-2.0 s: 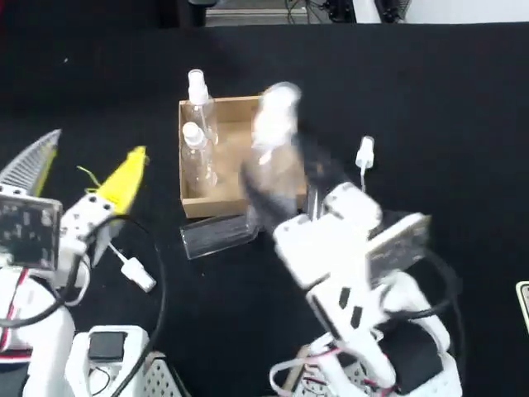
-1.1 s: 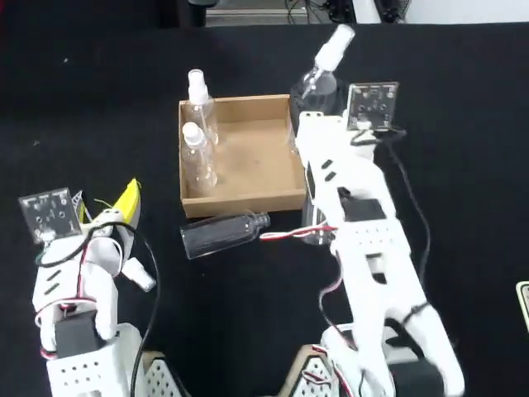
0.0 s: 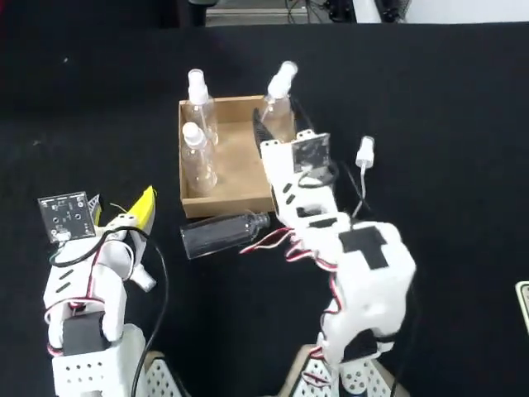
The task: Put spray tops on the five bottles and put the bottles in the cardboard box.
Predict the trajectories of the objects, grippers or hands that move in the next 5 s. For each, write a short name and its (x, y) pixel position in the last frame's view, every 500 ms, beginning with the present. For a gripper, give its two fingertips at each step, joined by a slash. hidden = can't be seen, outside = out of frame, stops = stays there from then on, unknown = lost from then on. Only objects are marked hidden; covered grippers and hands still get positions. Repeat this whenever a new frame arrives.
clear bottle with white spray top: (278, 109) (275, 111) (273, 113) (276, 117) (279, 120) (283, 124) (283, 122) stops
right gripper: (255, 108)/(292, 96) (255, 105)/(292, 94) (254, 108)/(290, 97) (257, 106)/(297, 96) (260, 105)/(304, 96) (264, 104)/(311, 96) (264, 106)/(312, 97) (264, 106)/(311, 96) (264, 106)/(310, 96) (264, 108)/(310, 97) (265, 103)/(313, 93)

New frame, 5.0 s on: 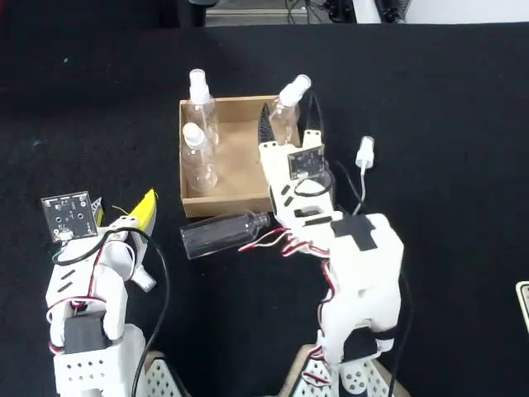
right gripper: (265, 103)/(313, 93) (264, 104)/(310, 93) (264, 104)/(323, 95) (265, 106)/(325, 96) (266, 107)/(326, 98) (269, 109)/(330, 100) (276, 119)/(338, 111) (277, 138)/(337, 130) (267, 152)/(320, 140) (269, 164)/(304, 142) (270, 158)/(302, 135)

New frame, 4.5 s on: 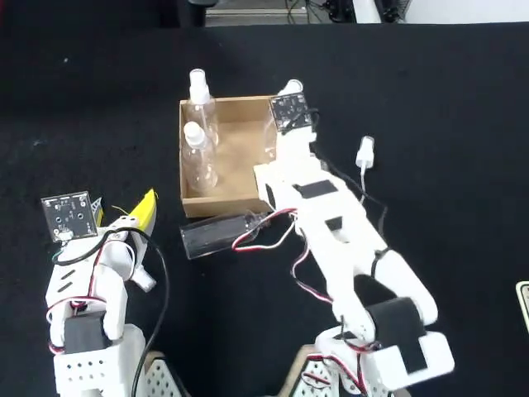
clear bottle with white spray top: (282, 121) (282, 121) (282, 121) (281, 118) (281, 114) (279, 110) (279, 106) stops
right gripper: (269, 164)/(304, 142) (270, 158)/(302, 135) (271, 151)/(299, 128) (274, 146)/(302, 123) (273, 145)/(299, 123) (272, 140)/(299, 120) (271, 137)/(300, 117) (283, 149)/(314, 132) (302, 171)/(336, 158) (322, 192)/(359, 185) (310, 207)/(349, 200)

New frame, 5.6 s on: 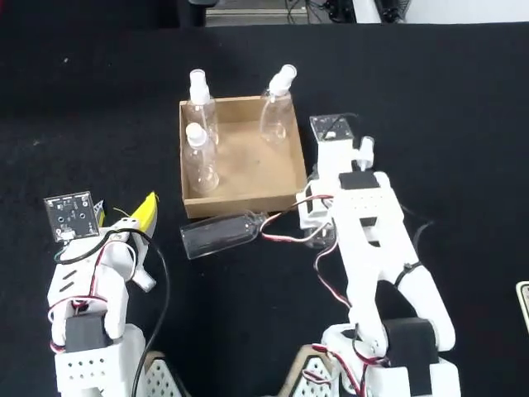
clear plastic bottle: (320, 208) (324, 212) (363, 214) (426, 219) (445, 245) (443, 251) (435, 241) (413, 227) (391, 227) (389, 230) (388, 232)
left gripper: (103, 200)/(154, 192) (103, 200)/(154, 192) (103, 201)/(154, 193) (104, 202)/(154, 194) (104, 203)/(155, 194) (104, 203)/(155, 194) (97, 204)/(147, 197) (91, 221)/(134, 230) (104, 245)/(131, 276) (111, 254)/(131, 281) (118, 263)/(131, 285)
right gripper: (305, 212)/(339, 206) (308, 218)/(341, 211) (347, 219)/(380, 212) (411, 221)/(444, 213) (429, 245)/(462, 237) (427, 250)/(460, 243) (420, 241)/(452, 233) (397, 227)/(431, 220) (375, 227)/(408, 220) (373, 229)/(407, 222) (372, 231)/(405, 223)

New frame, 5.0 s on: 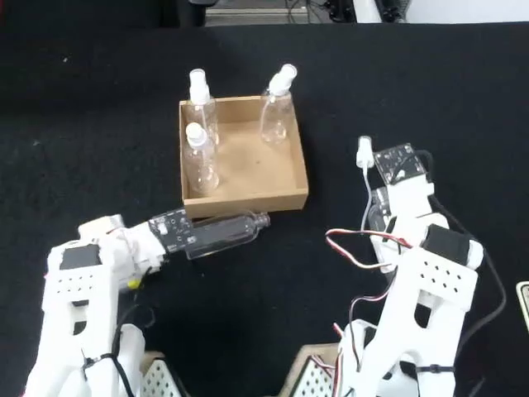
clear plastic bottle: (388, 232) (388, 232) (392, 229) (347, 219) (268, 205) (249, 211) (249, 216) (250, 218) (250, 218) (273, 210) (348, 184)
white spray top with tube: hidden (95, 283) hidden hidden (35, 137) (111, 95) (170, 80) (222, 95) (248, 145) (268, 165) (363, 133)
left gripper: (118, 263)/(131, 285) (120, 265)/(128, 282) (93, 230)/(107, 241) (50, 165)/(69, 168) (8, 95)/(29, 93) (67, 41)/(101, 37) (138, 28)/(174, 28) (207, 46)/(240, 53) (236, 97)/(275, 112) (168, 128)/(220, 139) (63, 141)/(120, 131)
right gripper: (372, 231)/(405, 223) (372, 231)/(405, 223) (376, 227)/(409, 220) (329, 220)/(365, 206) (247, 212)/(285, 188) (223, 211)/(265, 188) (221, 214)/(264, 190) (222, 216)/(264, 190) (222, 216)/(264, 190) (245, 201)/(290, 181) (322, 160)/(379, 158)

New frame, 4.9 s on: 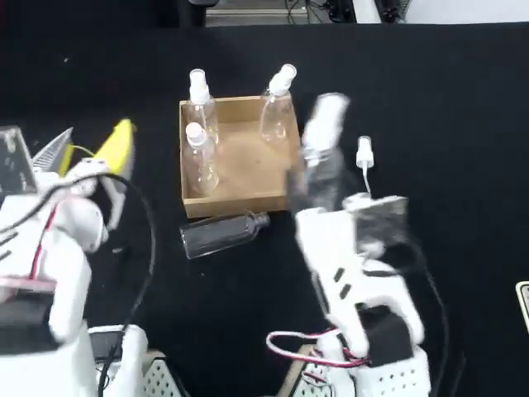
clear plastic bottle: (317, 194) (420, 164) (443, 169) (455, 179) (456, 192) (460, 198) stops
white spray top with tube: (322, 145) (454, 116) (473, 132) (485, 149) (483, 167) (492, 179) (499, 182) (499, 182) (499, 182) (498, 181) (490, 176)
left gripper: (72, 128)/(128, 120) (55, 175)/(110, 165) (80, 193)/(125, 185) (93, 198)/(131, 187) stops
right gripper: (291, 171)/(343, 161) (398, 142)/(456, 155) (428, 149)/(474, 166) (443, 159)/(488, 177) (447, 171)/(489, 190) (454, 177)/(499, 203) (458, 178)/(507, 203) (468, 171)/(518, 204) (467, 173)/(517, 202) (466, 173)/(514, 199) (463, 170)/(506, 192)

